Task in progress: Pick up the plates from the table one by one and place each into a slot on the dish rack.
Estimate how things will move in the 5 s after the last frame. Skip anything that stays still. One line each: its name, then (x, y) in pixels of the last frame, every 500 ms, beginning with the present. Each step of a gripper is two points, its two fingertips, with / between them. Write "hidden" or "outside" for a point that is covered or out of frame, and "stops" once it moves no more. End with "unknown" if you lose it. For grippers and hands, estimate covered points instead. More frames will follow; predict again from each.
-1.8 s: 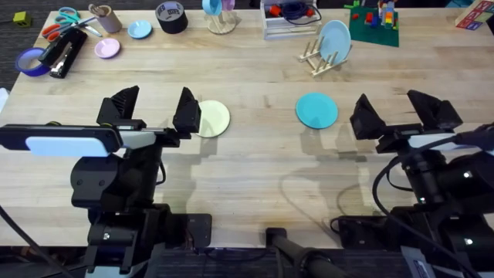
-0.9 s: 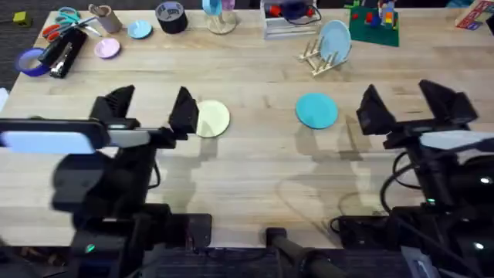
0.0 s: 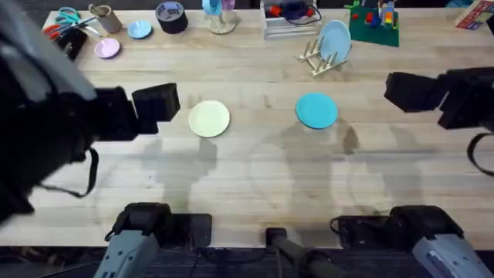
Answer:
left gripper: (153, 99)/(177, 93) (168, 102)/(193, 91) (164, 101)/(178, 92) (163, 94)/(173, 90) (179, 98)/(187, 95) (185, 108)/(192, 106) (190, 115)/(195, 112) (194, 120)/(199, 117) stops
right gripper: (387, 83)/(425, 88) (378, 80)/(406, 89) (378, 80)/(406, 89) (378, 81)/(406, 89) (377, 81)/(406, 90) (377, 81)/(406, 90) (377, 81)/(406, 90) (377, 81)/(406, 90) (375, 80)/(404, 89) (328, 70)/(359, 78) (272, 68)/(304, 75)

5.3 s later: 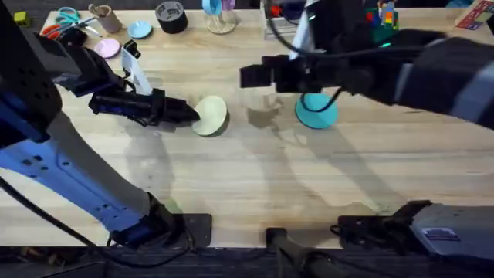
cream plate: (209, 116) (209, 116) (209, 116) (207, 115) (212, 113) (235, 108) (288, 86) (327, 52) (362, 15) (368, 8) (373, 2)
left gripper: (195, 120)/(200, 118) (195, 120)/(200, 118) (195, 120)/(200, 118) (195, 120)/(200, 118) (193, 117)/(198, 114) (185, 100)/(192, 98) (199, 90)/(210, 85) (214, 101)/(233, 96) (228, 118)/(255, 113) stops
right gripper: (240, 77)/(272, 83) (208, 93)/(239, 98) (198, 97)/(226, 104) (207, 104)/(225, 109) (216, 104)/(225, 108) (239, 96)/(249, 101) (290, 72)/(298, 77) (330, 39)/(338, 45) (366, 5)/(374, 12) (375, 2)/(382, 5) (383, 0)/(388, 0)

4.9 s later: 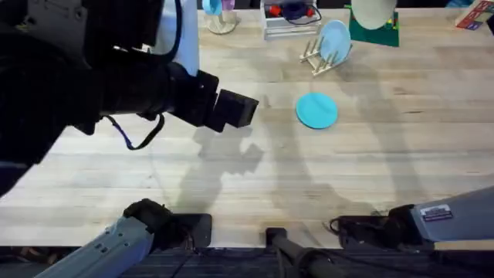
cream plate: (374, 2) (373, 2) (366, 4) (356, 11) (346, 18) (337, 25) (333, 35) (330, 42) (328, 46) stops
right gripper: (383, 0)/(388, 0) (382, 0)/(387, 0) (374, 0)/(380, 0) (361, 4)/(368, 6) (349, 9)/(356, 12) (337, 14)/(343, 18) (333, 23)/(339, 27) (328, 29)/(334, 32) (323, 32)/(334, 34) outside outside

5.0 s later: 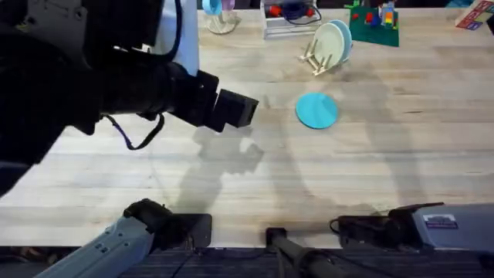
left gripper: (228, 118)/(255, 113) (229, 118)/(256, 113) (236, 114)/(264, 109) (269, 95)/(296, 88) (283, 95)/(307, 90) (296, 95)/(318, 92) (302, 102)/(317, 99) (306, 111)/(313, 108) (307, 116)/(312, 113) stops
right gripper: outside outside (388, 86)/(414, 92) (386, 86)/(413, 92) (386, 86)/(413, 92) (386, 86)/(413, 92) (386, 86)/(413, 92) (386, 86)/(413, 92) (384, 86)/(411, 91) (380, 85)/(408, 90) (376, 84)/(404, 88)

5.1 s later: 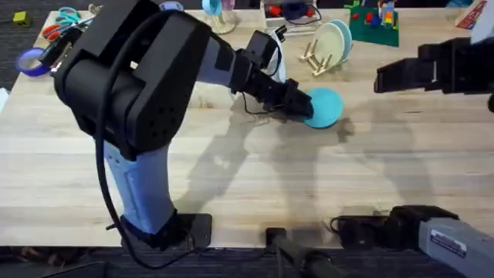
teal plate: (321, 107) (321, 107) (321, 107) (321, 107) (321, 107) (321, 108) (321, 108) (331, 97) (365, 60) (398, 30) (407, 21)
left gripper: (308, 118)/(313, 116) (308, 118)/(313, 116) (308, 118)/(313, 116) (308, 118)/(313, 116) (308, 118)/(313, 116) (307, 117)/(312, 115) (306, 116)/(310, 114) (297, 105)/(304, 101) (269, 87)/(282, 82) (243, 86)/(260, 80) (237, 91)/(260, 83)
right gripper: (375, 83)/(404, 88) (370, 81)/(402, 91) (357, 81)/(382, 93) (334, 103)/(354, 116) (321, 101)/(340, 111) (318, 102)/(334, 109) (322, 105)/(331, 109) (335, 93)/(341, 97) (370, 57)/(377, 61) (403, 27)/(410, 31) (412, 17)/(419, 21)

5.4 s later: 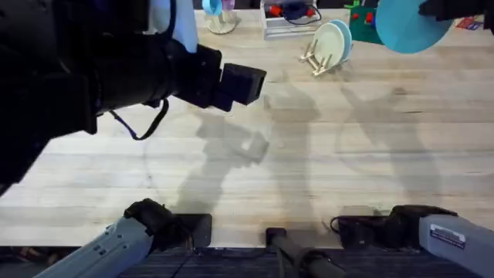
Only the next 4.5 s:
teal plate: (415, 14) (413, 0) (374, 0) (364, 0) (357, 2) (346, 8) (336, 21) (335, 24) (330, 34) (327, 38)
right gripper: (419, 9)/(426, 14) outside outside outside (364, 0)/(371, 0) (351, 2)/(358, 3) (337, 12)/(344, 15) (336, 14)/(343, 18) (329, 25)/(336, 28) (326, 29)/(333, 33)

